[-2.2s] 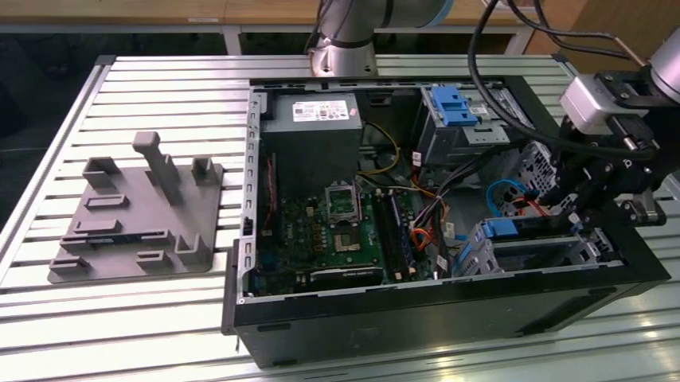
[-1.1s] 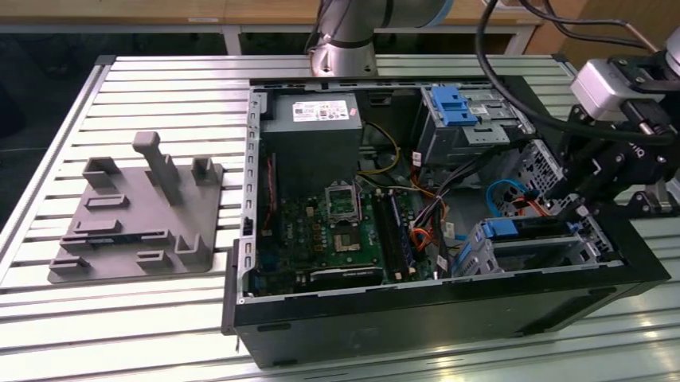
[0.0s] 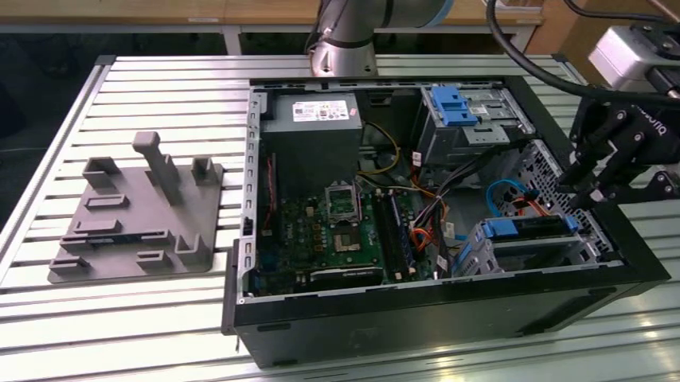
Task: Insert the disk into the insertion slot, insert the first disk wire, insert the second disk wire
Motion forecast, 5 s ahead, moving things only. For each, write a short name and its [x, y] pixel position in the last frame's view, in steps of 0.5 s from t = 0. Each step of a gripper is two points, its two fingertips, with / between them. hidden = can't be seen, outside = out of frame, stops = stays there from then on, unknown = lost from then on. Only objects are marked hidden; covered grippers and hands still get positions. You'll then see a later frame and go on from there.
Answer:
gripper: [565, 188]/[577, 208] [563, 183]/[575, 203] [555, 171]/[566, 189] [553, 176]/[566, 194] [550, 178]/[563, 195] [547, 178]/[561, 195] [544, 177]/[557, 194] [543, 176]/[557, 194] [540, 178]/[553, 195] [536, 180]/[550, 197] [532, 181]/[545, 199]

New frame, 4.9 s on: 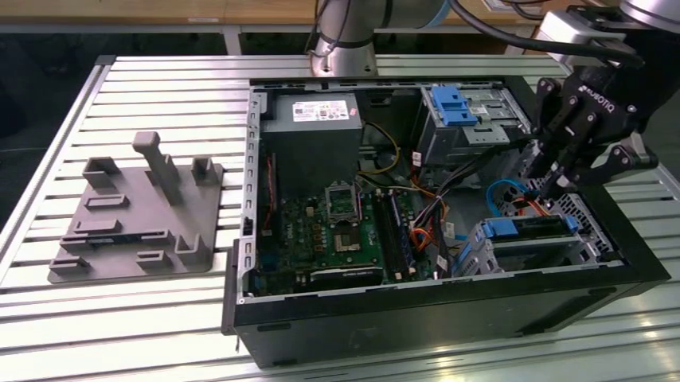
gripper: [532, 181]/[545, 198] [531, 182]/[546, 200] [531, 183]/[546, 200] [531, 183]/[545, 201] [530, 185]/[545, 202] [531, 187]/[545, 204] [530, 187]/[544, 205] [529, 188]/[543, 206] [528, 189]/[542, 206] [526, 189]/[540, 207] [527, 194]/[535, 204]

